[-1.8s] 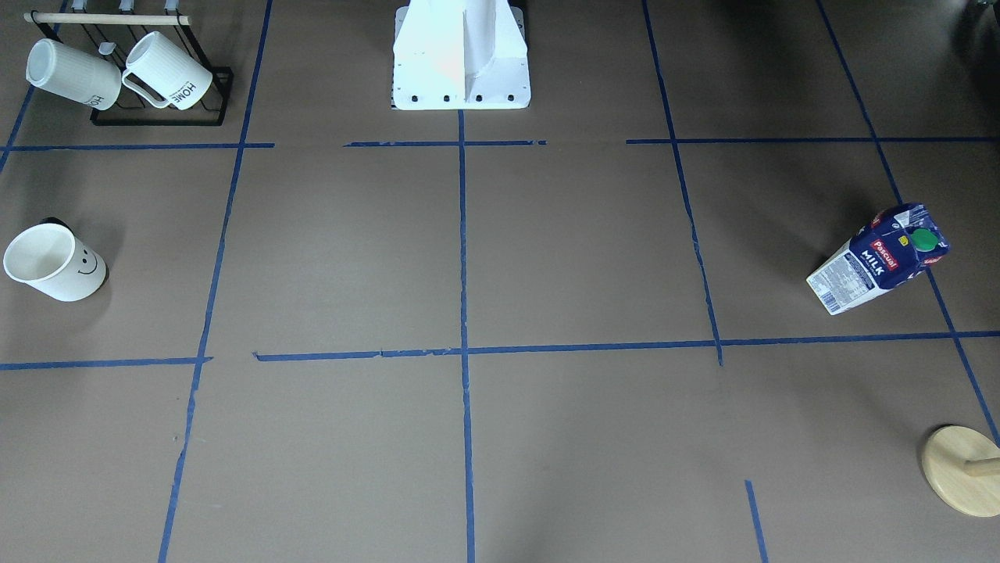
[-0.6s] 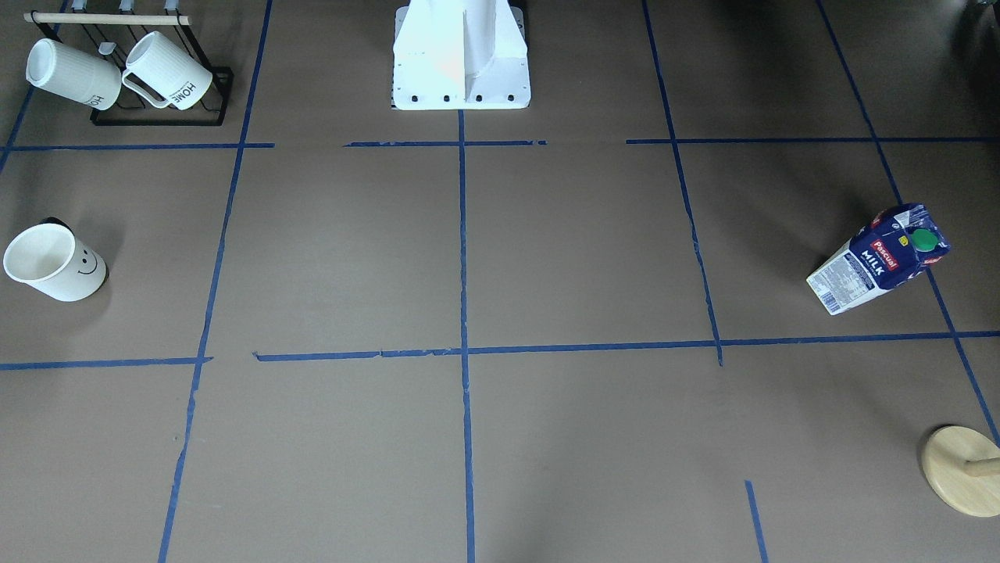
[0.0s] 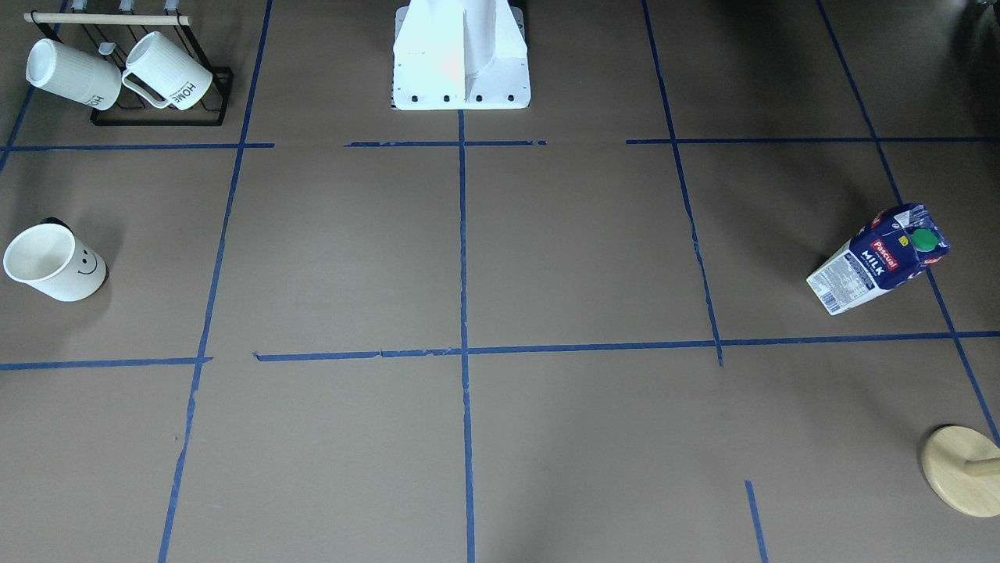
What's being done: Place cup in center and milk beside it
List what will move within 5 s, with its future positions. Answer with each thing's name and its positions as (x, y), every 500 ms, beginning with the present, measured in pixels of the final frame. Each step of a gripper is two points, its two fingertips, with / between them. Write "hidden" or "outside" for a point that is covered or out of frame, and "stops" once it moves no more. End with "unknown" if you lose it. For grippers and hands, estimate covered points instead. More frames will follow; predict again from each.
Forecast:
white mug with black handle: (55, 261) (55, 261) (55, 261) (55, 261) (166, 266) (288, 271) (410, 276) (448, 290) (459, 299) stops
robot's left gripper: outside outside outside outside outside outside outside outside outside/(996, 219) (979, 236)/(926, 247) (956, 238)/(904, 250)
robot's right gripper: outside (6, 272)/outside (37, 244)/outside (55, 256)/(9, 267) (53, 268)/(46, 269) (224, 240)/(221, 241) (390, 269)/(386, 269) (429, 300)/(426, 299) (453, 291)/(423, 288) (348, 285)/(288, 286) (311, 290)/(250, 293)

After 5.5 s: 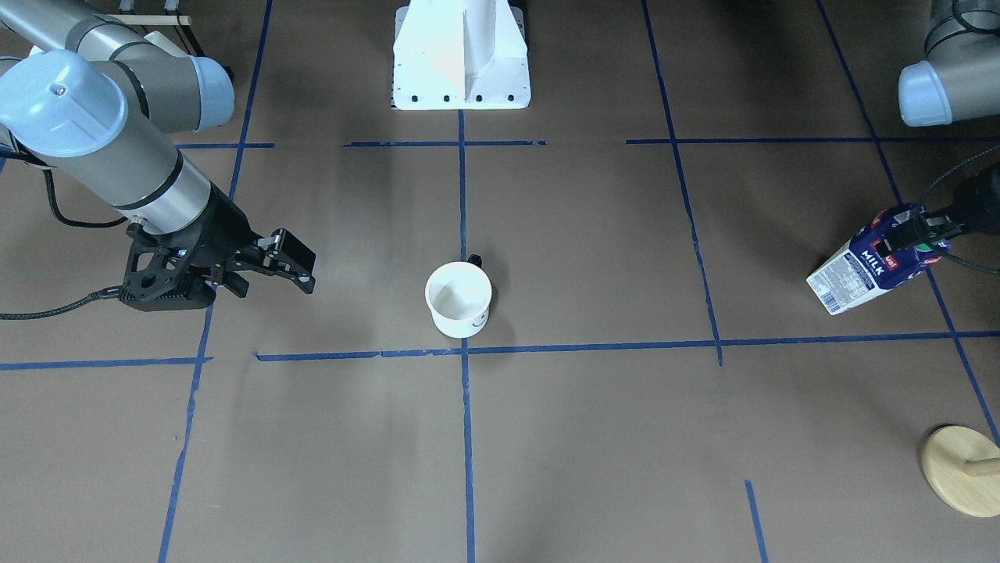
blue and white milk carton: (878, 258) (817, 262) (756, 267) (679, 275) (585, 287) (537, 294) (532, 297) stops
robot's left gripper: (931, 239)/(880, 251) (906, 248)/(879, 254) (846, 249)/(817, 249) (682, 255)/(653, 251) (585, 269)/(557, 267) (550, 279)/(523, 278) (554, 281)/(507, 280) (587, 262)/(516, 256) (691, 238)/(616, 228) (873, 241)/(796, 226) outside/(947, 223)
robot's right gripper: (311, 288)/(250, 292) (314, 286)/(253, 290) (315, 281)/(254, 286) (309, 275)/(249, 280) (311, 275)/(251, 280) (317, 275)/(257, 280) (321, 275)/(261, 280) (322, 275)/(262, 280) (306, 282)/(245, 286) (133, 297)/(68, 303) outside

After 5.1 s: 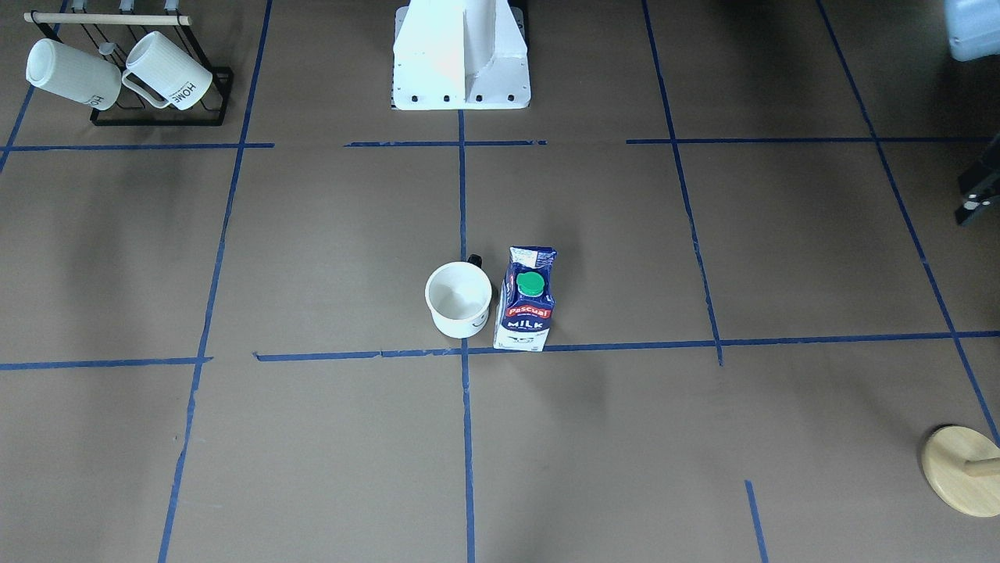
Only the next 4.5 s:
robot's left gripper: outside/(958, 223) outside outside outside outside outside outside outside stops

